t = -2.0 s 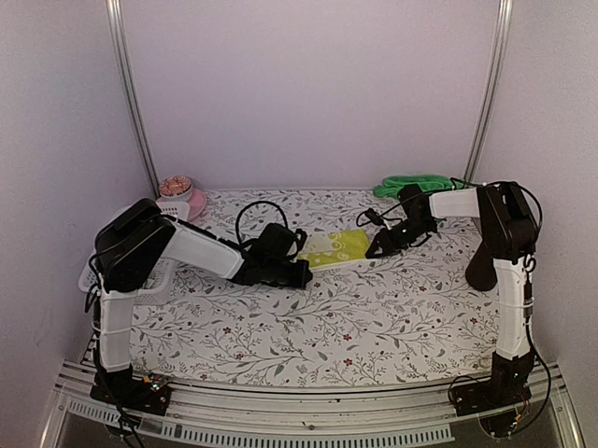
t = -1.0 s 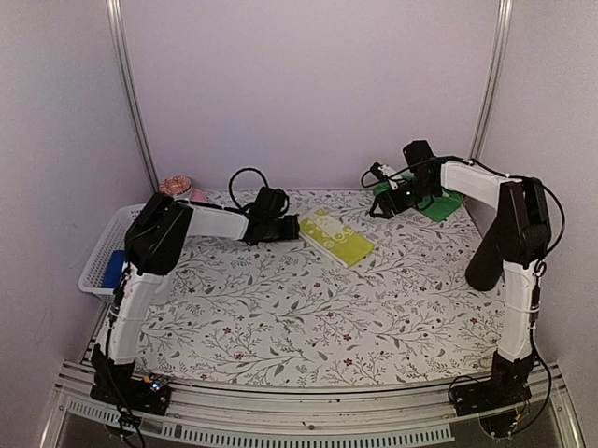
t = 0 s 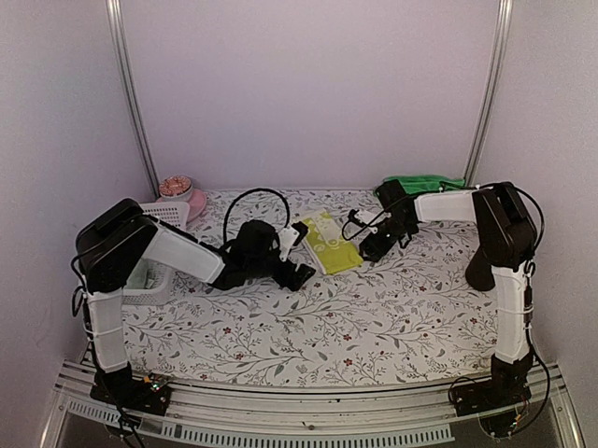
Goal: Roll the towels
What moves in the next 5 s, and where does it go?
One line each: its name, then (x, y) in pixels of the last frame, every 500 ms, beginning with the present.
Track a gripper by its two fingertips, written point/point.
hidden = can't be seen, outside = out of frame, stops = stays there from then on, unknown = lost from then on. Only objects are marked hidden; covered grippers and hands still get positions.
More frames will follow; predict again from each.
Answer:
yellow-green patterned towel: (329, 243) (328, 244) (328, 244) (328, 244) (327, 247) (324, 256) (325, 257) (324, 258) (323, 260) stops
robot's left gripper: (291, 252)/(314, 272) (326, 248)/(334, 274) (320, 264)/(322, 283) (319, 268)/(319, 275) (322, 280)/(322, 280) (314, 285)/(314, 286) (317, 283)/(317, 284) (316, 287)/(316, 287) (316, 287)/(316, 288) (309, 291)/(311, 296) (308, 289)/(309, 292)
robot's right gripper: (361, 258)/(374, 243) (367, 248)/(380, 235) (375, 233)/(387, 221) (377, 239)/(388, 223) (386, 273)/(386, 243) (365, 293)/(359, 263) (352, 298)/(348, 272) (349, 290)/(348, 277) (347, 283)/(347, 281) (345, 286)/(345, 285) (351, 291)/(351, 290)

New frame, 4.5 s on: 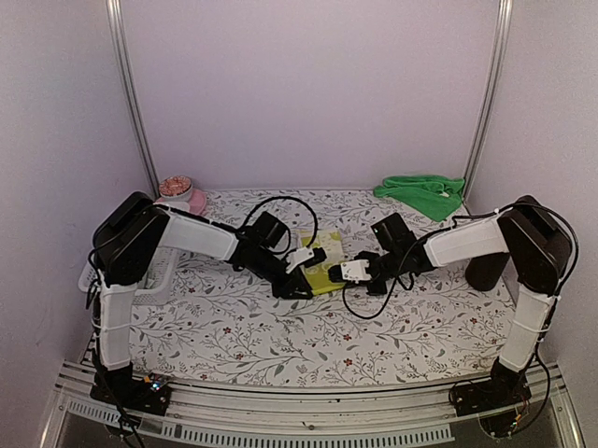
robot's left gripper: (309, 291)/(311, 296) (308, 289)/(309, 292) (309, 289)/(309, 289) (306, 282)/(309, 288) (301, 275)/(307, 295) (316, 278)/(317, 298) (319, 286)/(319, 304) (321, 281)/(321, 298) (315, 283)/(315, 301) (322, 287)/(322, 304) (322, 283)/(322, 297)

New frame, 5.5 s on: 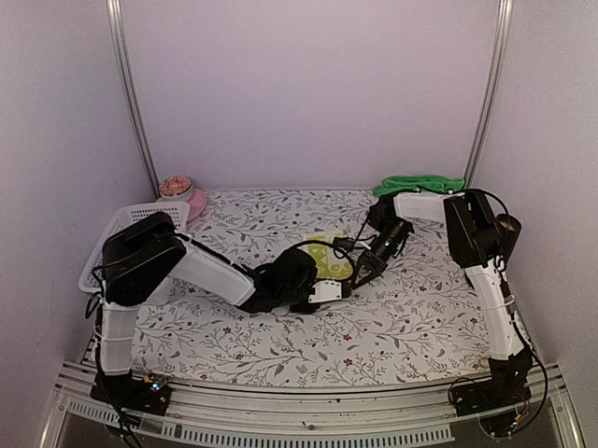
yellow-green patterned towel: (329, 263) (331, 262) (330, 262) (329, 263) (328, 263) (327, 263) (327, 263) (328, 268) (332, 278) (335, 283) (335, 283)
robot's left gripper: (322, 287)/(322, 289) (322, 288)/(322, 289) (319, 287)/(319, 287) (319, 286)/(319, 287) (319, 287)/(319, 287) (319, 286)/(319, 287) (308, 281)/(312, 291) (305, 283)/(307, 304) (320, 292)/(320, 311) (326, 306)/(325, 318) (325, 310)/(324, 320)
robot's right gripper: (353, 287)/(353, 286) (378, 266)/(376, 258) (380, 282)/(377, 260) (351, 293)/(348, 274) (344, 289)/(343, 277) (343, 288)/(342, 279) (340, 288)/(340, 286) (339, 289)/(338, 288) (345, 305)/(345, 305) (349, 311)/(349, 311) (349, 311)/(349, 311)

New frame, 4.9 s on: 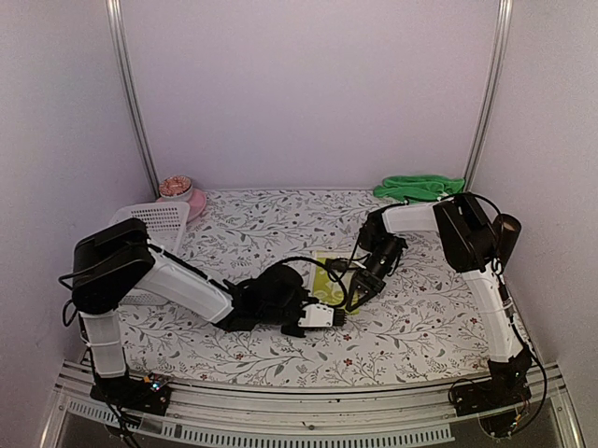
robot's left gripper: (325, 309)/(324, 319) (330, 301)/(330, 314) (332, 306)/(332, 306) (335, 299)/(336, 299) (338, 295)/(338, 295) (336, 295)/(336, 295) (335, 294)/(336, 295) (313, 274)/(321, 288) (309, 294)/(313, 316) (327, 299)/(327, 318) (333, 307)/(333, 313)
robot's right gripper: (349, 311)/(349, 311) (349, 311)/(349, 311) (353, 306)/(352, 304) (386, 300)/(383, 282) (370, 299)/(368, 275) (350, 307)/(348, 288) (346, 294)/(346, 291) (344, 296)/(344, 293) (342, 297)/(341, 295) (346, 308)/(345, 307) (349, 313)/(348, 311)

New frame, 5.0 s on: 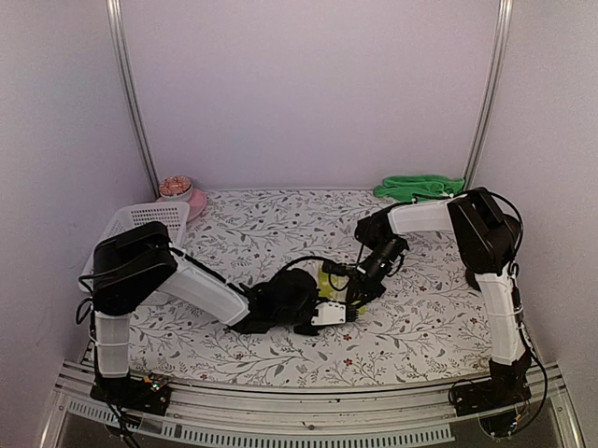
robot's left gripper: (333, 307)/(333, 313) (335, 308)/(335, 310) (341, 301)/(341, 303) (341, 299)/(341, 300) (339, 299)/(339, 300) (339, 299)/(339, 299) (332, 294)/(335, 301) (303, 285)/(309, 304) (320, 292)/(323, 316) (337, 296)/(337, 317) (338, 311)/(338, 312)
robot's right gripper: (349, 313)/(348, 311) (365, 292)/(361, 280) (392, 292)/(388, 272) (370, 304)/(365, 282) (357, 308)/(354, 291) (354, 304)/(353, 295) (351, 298)/(351, 296) (349, 296)/(349, 294) (348, 298)/(348, 297) (352, 309)/(351, 308) (353, 310)/(352, 308)

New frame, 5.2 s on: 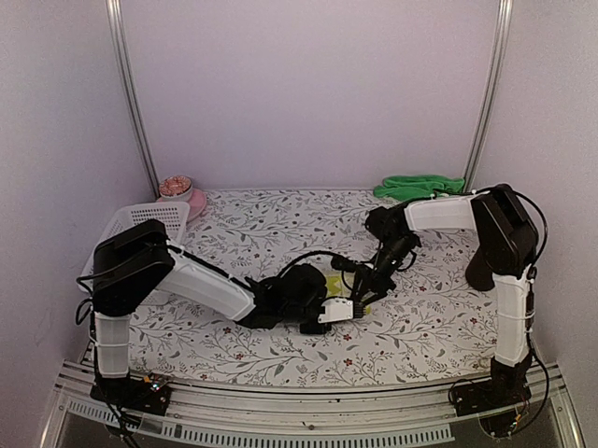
robot's left gripper: (339, 312)/(339, 313) (343, 308)/(343, 309) (344, 305)/(345, 305) (345, 302)/(345, 303) (343, 302)/(343, 302) (343, 302)/(343, 303) (341, 299)/(343, 304) (310, 285)/(320, 305) (325, 294)/(337, 325) (321, 292)/(331, 328) (335, 303)/(339, 337)
robot's right gripper: (358, 307)/(354, 299) (386, 288)/(382, 269) (379, 297)/(374, 274) (362, 316)/(356, 296) (359, 307)/(356, 294) (357, 301)/(356, 297) (356, 302)/(355, 298) (357, 305)/(356, 302) (363, 310)/(362, 307) (362, 314)/(361, 311) (359, 313)/(358, 310)

